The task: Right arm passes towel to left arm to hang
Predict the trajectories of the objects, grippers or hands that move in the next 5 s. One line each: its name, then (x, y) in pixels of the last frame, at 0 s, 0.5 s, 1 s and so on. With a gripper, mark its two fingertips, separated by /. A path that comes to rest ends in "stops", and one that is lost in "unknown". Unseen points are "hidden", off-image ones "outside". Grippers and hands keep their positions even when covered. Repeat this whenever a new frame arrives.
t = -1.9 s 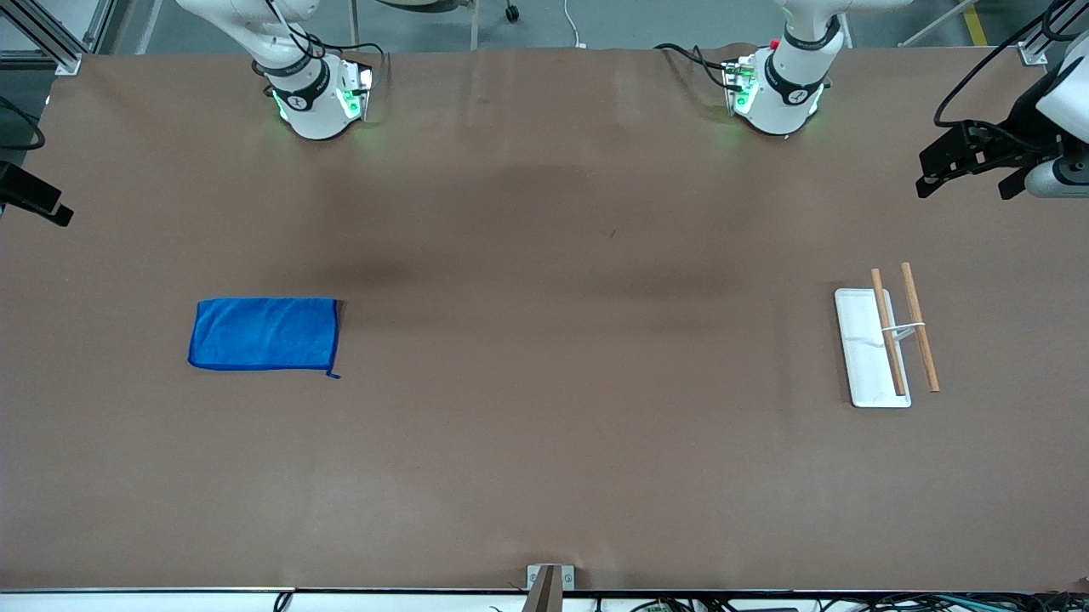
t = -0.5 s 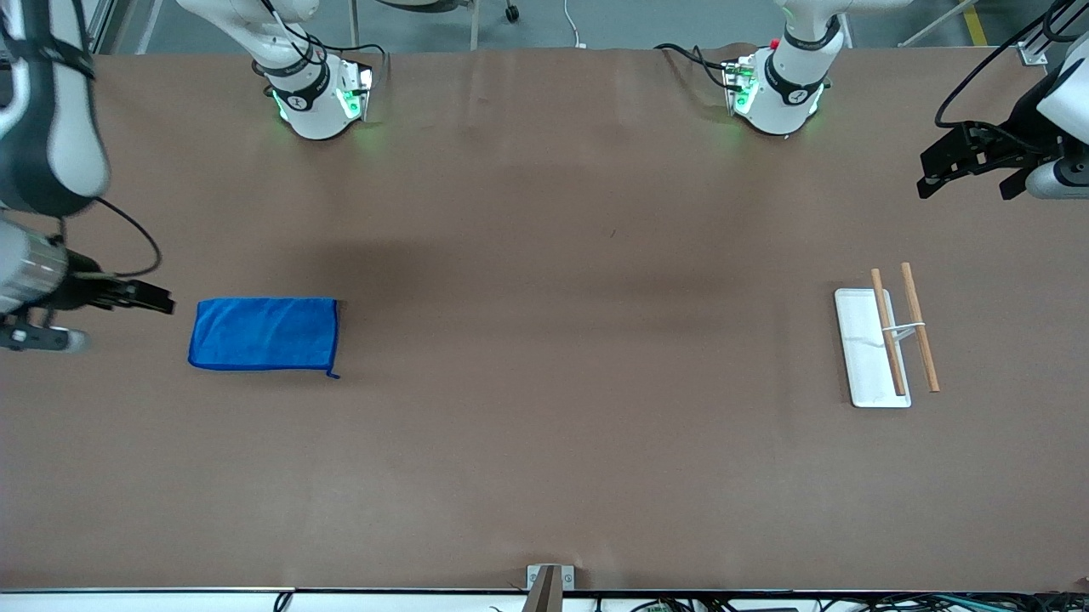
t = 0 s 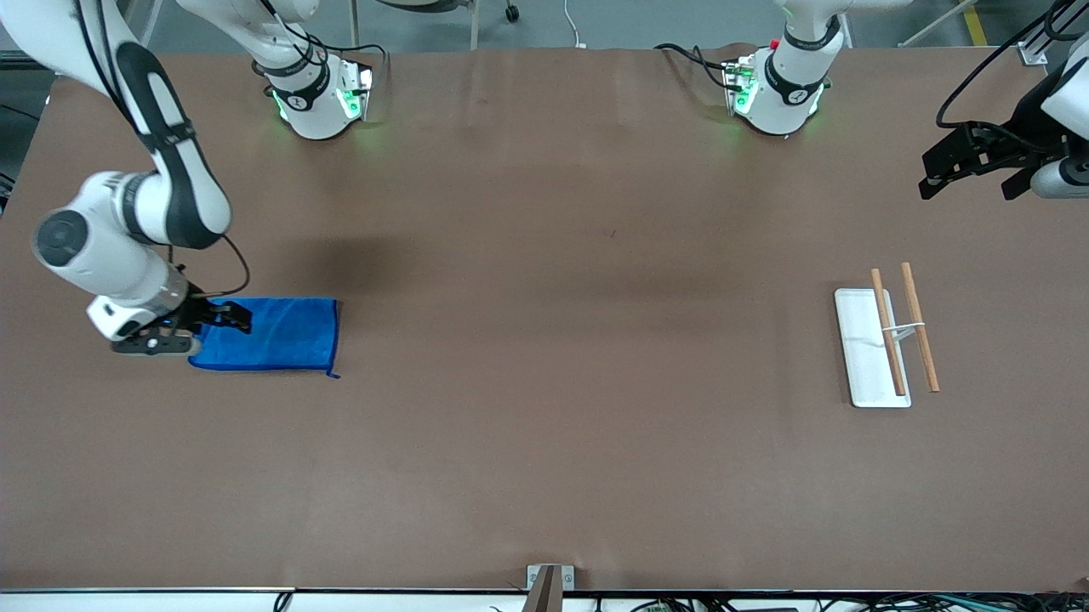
blue towel: (265, 333) (265, 333) (265, 334) (270, 332) (301, 327) (358, 320) (431, 309) (556, 259) (618, 207) (637, 187) (645, 178)
robot's left gripper: (925, 193)/(999, 193) (923, 207)/(995, 201) (931, 202)/(1005, 196) (929, 202)/(1002, 196) (925, 205)/(998, 199) (918, 206)/(991, 201) (870, 198)/(936, 203) (800, 177)/(849, 202) (738, 164)/(763, 193) (712, 173)/(714, 199) (712, 185)/(700, 210)
robot's right gripper: (199, 330)/(245, 329) (230, 332)/(272, 330) (244, 331)/(273, 330) (256, 332)/(261, 332) (255, 318)/(257, 317) (287, 316)/(288, 316) (417, 299)/(419, 299) (553, 249)/(555, 248) (617, 188)/(618, 187) (638, 166)/(640, 165) (641, 164)/(642, 163)

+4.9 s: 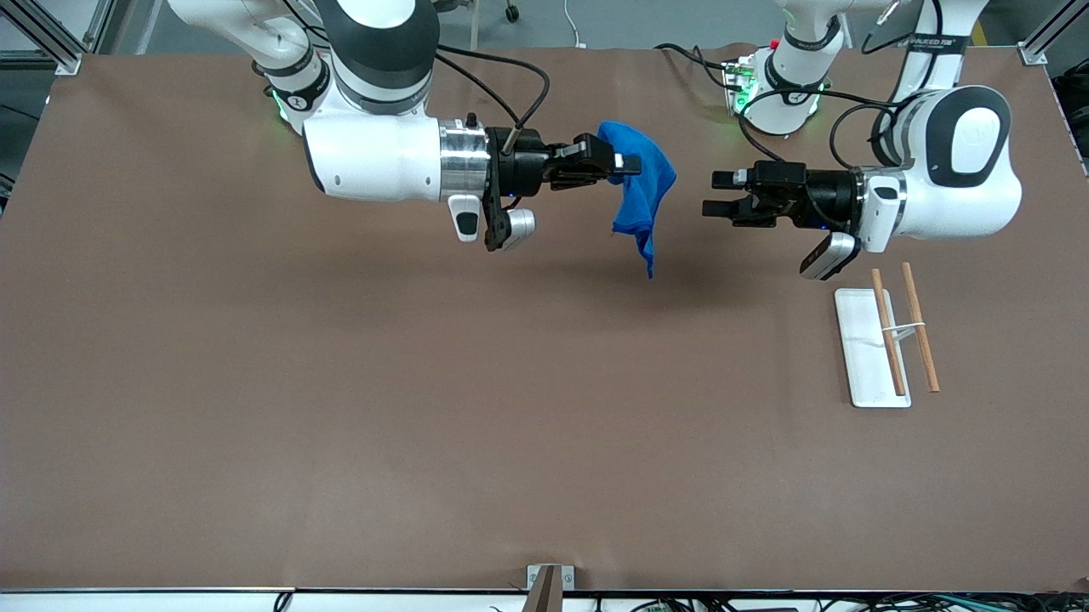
blue towel: (640, 184) (661, 161) (662, 159) (661, 159) (660, 166) (666, 195) (698, 260) (807, 288) (885, 307) (902, 318) (884, 322)
robot's left gripper: (714, 181)/(704, 207) (677, 195)/(665, 216) (668, 199)/(655, 217) (676, 208)/(671, 215) (677, 212)/(676, 212) (679, 211)/(678, 211) (725, 221)/(724, 221) (853, 248)/(853, 249) (972, 291)/(972, 291) (1030, 313)/(1030, 313) (1027, 317)/(1042, 317)
robot's right gripper: (641, 165)/(642, 164) (660, 142)/(661, 141) (667, 134)/(668, 134) (666, 136)/(668, 135) (666, 138)/(667, 138) (649, 158)/(664, 147) (538, 251)/(576, 237) (347, 317)/(398, 319) (172, 308)/(230, 320) (50, 239)/(114, 252) (9, 204)/(79, 217)

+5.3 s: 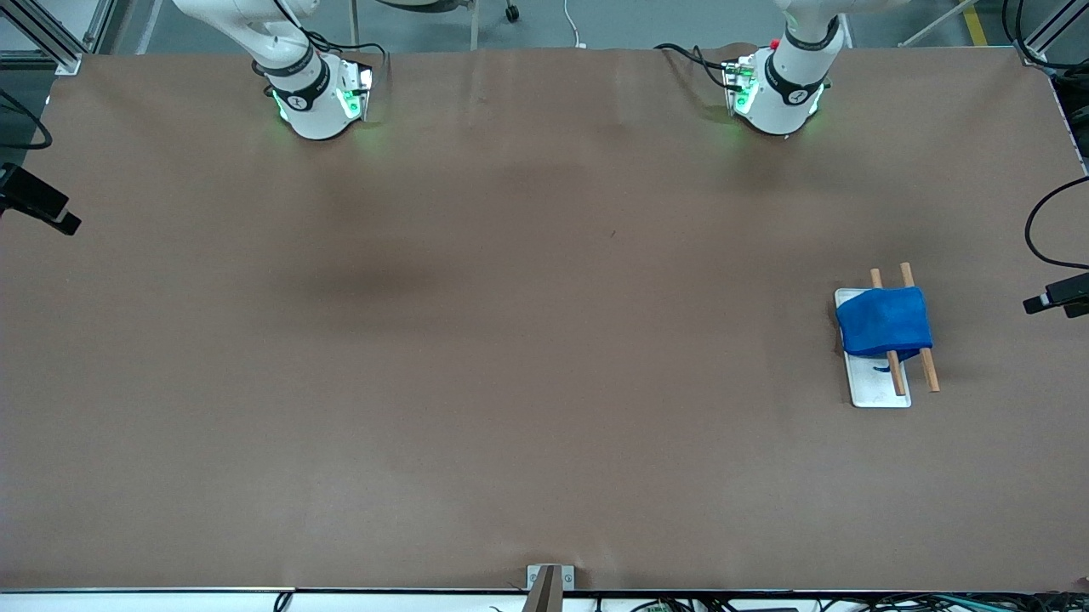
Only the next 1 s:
robot's left gripper: (1026, 309)/(1063, 312) (1001, 280)/(1060, 282) (969, 208)/(1042, 210)

